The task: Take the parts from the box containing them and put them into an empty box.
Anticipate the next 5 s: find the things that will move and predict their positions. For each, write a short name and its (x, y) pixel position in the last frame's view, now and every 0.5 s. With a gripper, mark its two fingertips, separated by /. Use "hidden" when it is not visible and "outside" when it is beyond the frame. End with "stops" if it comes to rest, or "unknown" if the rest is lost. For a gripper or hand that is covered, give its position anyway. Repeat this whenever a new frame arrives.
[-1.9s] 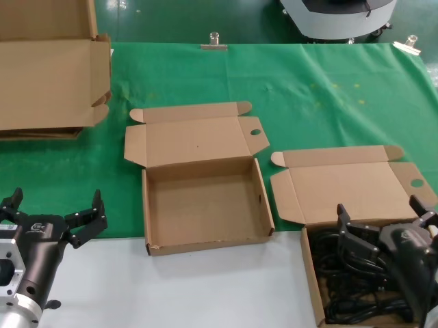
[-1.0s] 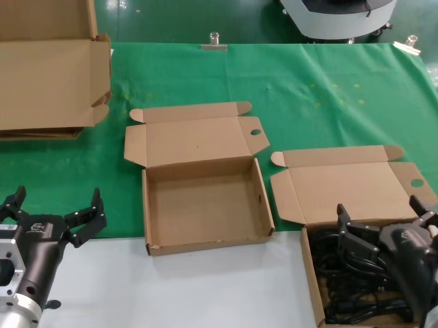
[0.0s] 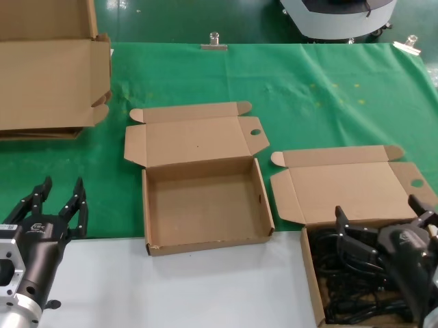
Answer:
bundled black power cord: (388, 273) (388, 273) (388, 273) (388, 273) (388, 273) (388, 273) (387, 274) (383, 274) (334, 238) (284, 201) (233, 191)
robot's left gripper: (56, 194)/(88, 195) (67, 193)/(79, 193) stops
robot's right gripper: (346, 207)/(417, 196) (347, 198)/(413, 171) (365, 232)/(410, 176) (400, 284)/(424, 218) (420, 319)/(434, 250) outside (427, 318)/(435, 276) (423, 291)/(427, 274) (411, 242)/(414, 230) (343, 200)/(345, 189) (263, 199)/(265, 189)

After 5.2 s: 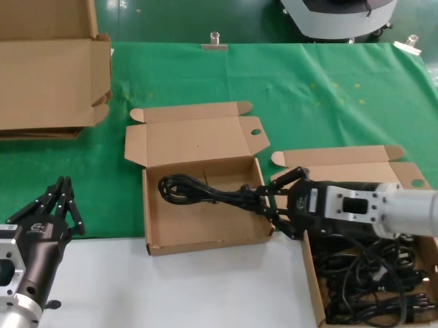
bundled black power cord: (212, 194) (213, 198) (216, 204) stops
robot's left gripper: (69, 193)/(77, 193) (69, 193)/(77, 193) (69, 193)/(77, 193) (69, 193)/(77, 193) (69, 193)/(77, 193) (69, 193)/(77, 193) (69, 193)/(77, 193) (60, 194)/(85, 195) (51, 195)/(92, 197) (50, 196)/(93, 197) (40, 198)/(100, 201)
robot's right gripper: (251, 201)/(252, 191) (246, 207)/(247, 198) (244, 207)/(246, 197) (245, 203)/(249, 184) (260, 179)/(276, 143) (288, 173)/(324, 123) (289, 177)/(332, 123) (285, 177)/(336, 129) (291, 178)/(349, 139) (305, 182)/(369, 154) (326, 193)/(394, 176)

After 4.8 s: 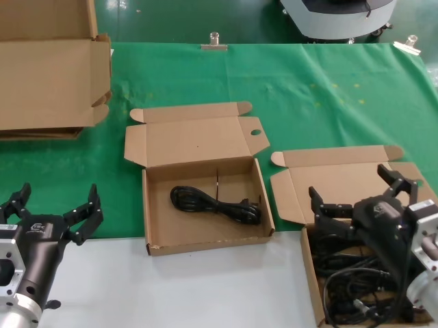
robot's left gripper: (44, 197)/(97, 199) (35, 200)/(103, 203) stops
robot's right gripper: (317, 188)/(383, 166) (340, 201)/(410, 191) stops

